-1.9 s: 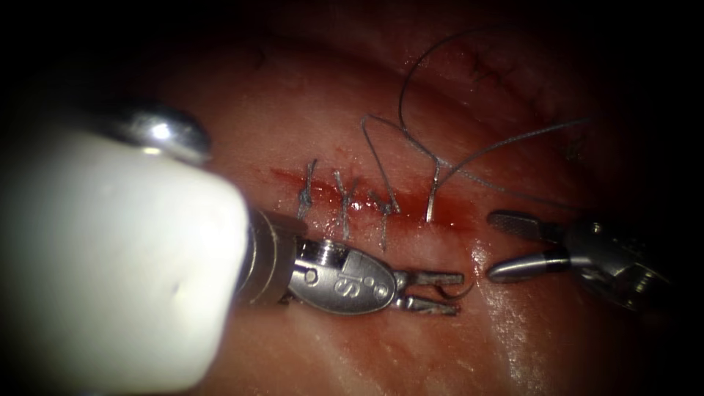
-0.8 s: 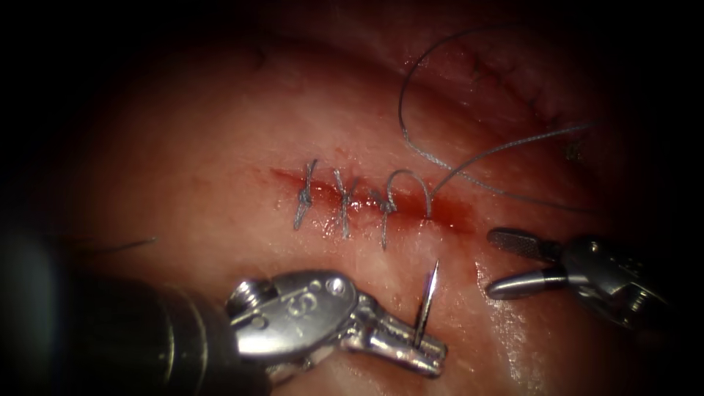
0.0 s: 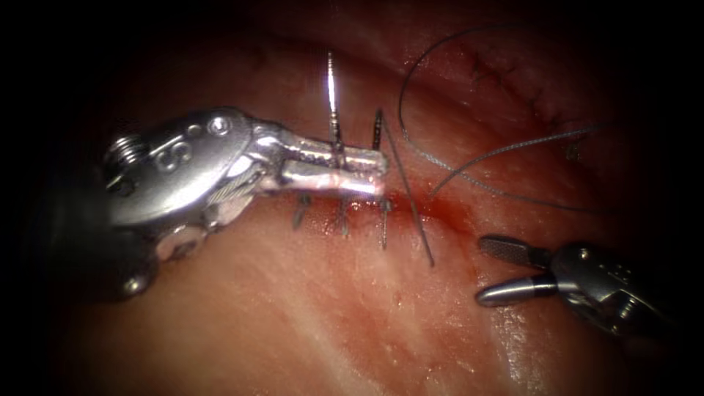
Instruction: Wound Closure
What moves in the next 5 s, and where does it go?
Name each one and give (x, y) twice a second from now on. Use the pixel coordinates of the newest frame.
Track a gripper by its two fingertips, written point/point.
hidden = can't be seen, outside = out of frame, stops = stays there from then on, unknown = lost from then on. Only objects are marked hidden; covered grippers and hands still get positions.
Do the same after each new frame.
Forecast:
curved suture needle: (352, 130) (319, 94) (287, 58) (277, 63) (283, 94) (271, 130) (155, 109) (153, 106) (185, 112) (203, 114) (205, 116)
grey suture thread: (464, 145) (457, 141) (450, 136) (444, 141) (440, 153) (426, 180) (402, 188) (402, 165) (409, 165) (401, 205) (370, 236)
left gripper: (386, 162)/(382, 188) (356, 120)/(354, 145) (327, 79)/(327, 103) (318, 84)/(318, 108) (323, 119)/(322, 144) (312, 161)/(311, 189) (193, 139)/(190, 167) (187, 131)/(184, 160) (222, 140)/(221, 168) (242, 143)/(241, 171) (244, 144)/(243, 172)
right gripper: (480, 243)/(476, 297) (459, 239)/(448, 296) (439, 235)/(419, 294) (418, 255)/(400, 302) (395, 292)/(387, 317) (370, 363)/(368, 368) (372, 353)/(365, 374) (463, 273)/(447, 338) (438, 267)/(430, 293) outside outside

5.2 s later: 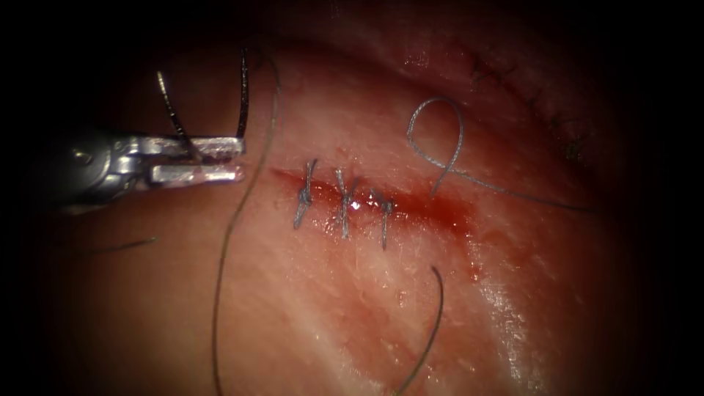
curved suture needle: (205, 117) (205, 116) (239, 124) (244, 126) (249, 128) (250, 129) (248, 129) stops
grey suture thread: (354, 240) (352, 240) (357, 242) (353, 249) (348, 256) (345, 257) (342, 256) (340, 254) stops
left gripper: (243, 145)/(242, 173) (243, 143)/(241, 171) (274, 153)/(273, 180) (279, 156)/(278, 182) (284, 158)/(283, 184) (285, 160)/(283, 185) (284, 160)/(281, 186) (282, 160)/(278, 187) stops
right gripper: outside (538, 321)/(514, 394) (453, 255)/(428, 320) outside outside outside outside (496, 256)/(471, 322) (481, 261)/(461, 312) (455, 268)/(444, 296) (454, 302)/(449, 313)

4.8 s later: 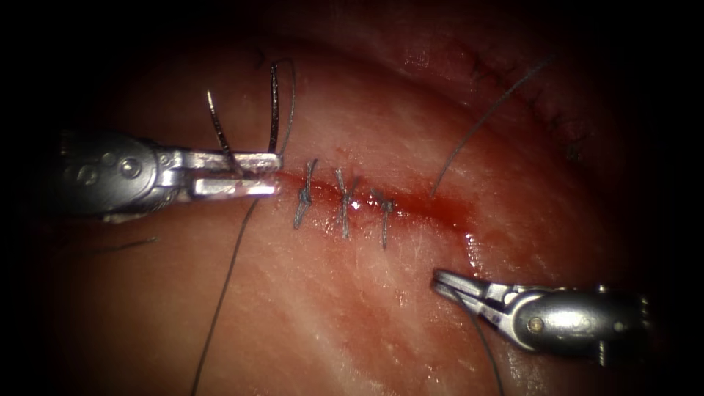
curved suture needle: (244, 130) (239, 127) (224, 122) (221, 119) (219, 121) (218, 121) (220, 122) (219, 122) (168, 111) (123, 123) hidden
grey suture thread: (339, 253) (331, 261) (326, 260) (323, 260) (323, 260) (323, 260) (323, 260) (325, 254) (319, 249) (306, 247) (304, 248)
left gripper: (279, 161)/(275, 187) (274, 159)/(270, 185) (260, 152)/(256, 178) (256, 149)/(254, 174) (254, 150)/(252, 175) (253, 150)/(251, 175) (255, 151)/(253, 176) (254, 152)/(252, 176) (202, 134)/(200, 158) (160, 124)/(155, 166) outside
right gripper: (438, 273)/(433, 285) (491, 322)/(483, 341) (560, 268)/(539, 318) (570, 180)/(555, 236) (479, 149)/(461, 191) (451, 145)/(436, 185) (435, 156)/(431, 171) (451, 133)/(448, 141) (455, 121)/(453, 129) (474, 95)/(465, 141) (481, 109)/(473, 159)

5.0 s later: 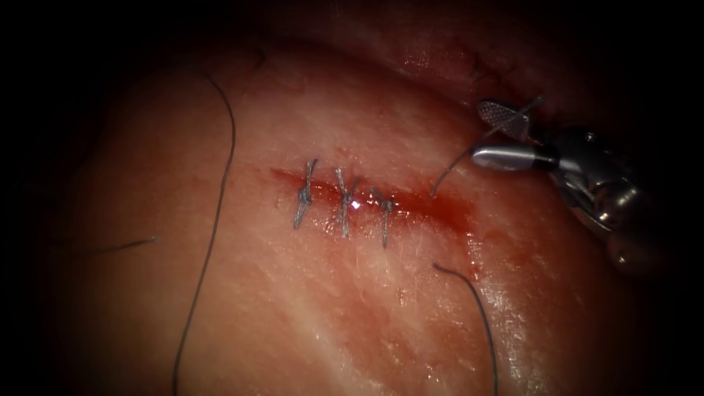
curved suture needle: hidden (153, 187) (140, 171) (103, 166) (103, 179) (104, 179) (105, 178) (106, 178) (106, 178) hidden hidden
grey suture thread: (304, 247) (308, 253) (306, 247) (301, 244) (301, 244) (301, 244) (301, 244) (295, 246) (288, 248) (275, 249) (268, 249)
left gripper: outside (189, 130)/(180, 282) (150, 119)/(140, 254) (74, 135)/(60, 235) (129, 192)/(90, 250) (290, 247)/(254, 316) (452, 301)/(418, 383) (477, 309)/(455, 366) (467, 304)/(461, 328) (448, 285)/(444, 302) (442, 274)/(437, 291)
right gripper: (480, 107)/(472, 156) (494, 142)/(484, 197) (577, 209)/(567, 264) (592, 234)/(581, 291) (582, 234)/(572, 297) (585, 229)/(575, 294) (588, 224)/(578, 290) (569, 232)/(559, 303) (545, 242)/(535, 320) (470, 224)/(458, 303) (408, 234)/(404, 269)

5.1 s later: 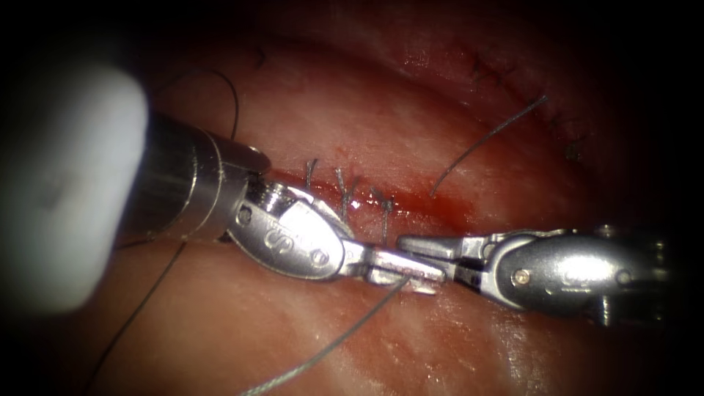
grey suture thread: (267, 249) (286, 249) (286, 246) (286, 246) (283, 244) (271, 233) (277, 205) (279, 198) (282, 192) (285, 186) (286, 183)
left gripper: (443, 274)/(438, 290) (429, 212)/(378, 382) (444, 222)/(418, 386) (426, 267)/(403, 390) (442, 299)/(425, 369) (403, 295)/(395, 315) (400, 209)/(394, 228) (397, 184)/(393, 201) (405, 170)/(401, 188) (413, 157)/(409, 174) (415, 142)/(412, 156)
right gripper: (399, 241)/(398, 261) (421, 217)/(419, 231) (436, 213)/(435, 225) (437, 210)/(436, 223) (440, 219)/(438, 231) (460, 245)/(458, 259) (524, 253)/(512, 329) (592, 264)/(595, 346) (511, 219)/(511, 271) (430, 175)/(426, 196) (401, 195)/(399, 208)

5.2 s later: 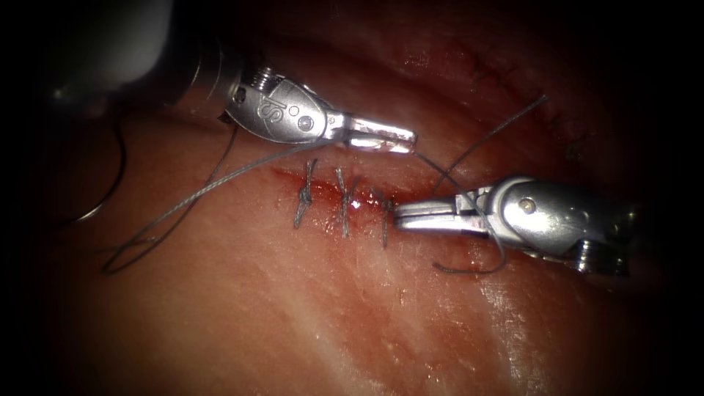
grey suture thread: (286, 183) (287, 195) (290, 211) (289, 220) (286, 208) (285, 193) (286, 185) (282, 187) (284, 196) (286, 205) (288, 215)
left gripper: (416, 135)/(412, 148) (414, 172)/(410, 185) (417, 220)/(413, 233) (444, 244)/(441, 258) (453, 213)/(450, 226) (443, 174)/(439, 187) (432, 148)/(429, 162) (439, 144)/(436, 157) (441, 166)/(437, 179) (443, 188)/(439, 201) (444, 210)/(441, 223)
right gripper: (395, 209)/(394, 222) (404, 162)/(398, 214) (403, 134)/(390, 209) (401, 140)/(385, 209) (390, 161)/(373, 223) (379, 179)/(363, 236) (374, 189)/(359, 245) (370, 201)/(353, 262) (399, 184)/(380, 238) (428, 166)/(406, 214) (456, 148)/(432, 190)

